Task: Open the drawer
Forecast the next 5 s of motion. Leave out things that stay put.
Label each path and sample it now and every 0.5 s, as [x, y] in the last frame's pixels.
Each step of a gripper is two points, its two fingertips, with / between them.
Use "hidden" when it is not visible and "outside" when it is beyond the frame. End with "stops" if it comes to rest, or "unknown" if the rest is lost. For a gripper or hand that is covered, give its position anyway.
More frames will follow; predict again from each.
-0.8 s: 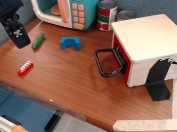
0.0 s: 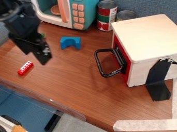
wooden drawer with red front: [138, 55] [138, 55] [138, 55] [138, 55] [138, 55] [138, 55] [132, 56] [117, 59] [102, 62] [98, 63] [98, 63]
purple egg: hidden hidden hidden hidden hidden hidden hidden hidden [107, 57] [103, 58] [102, 58]
blue cloth: hidden hidden hidden hidden hidden hidden [136, 51] [124, 53] [109, 55] [106, 56] [105, 56]
black robot gripper: [27, 54]/[46, 63] [48, 61]/[68, 63] [68, 67]/[91, 64] [80, 69]/[102, 63] [85, 69]/[106, 60] [91, 70]/[103, 65] [89, 71]/[96, 68] [75, 74]/[80, 72] [58, 77]/[64, 75] [51, 67]/[61, 65] [46, 47]/[64, 47]

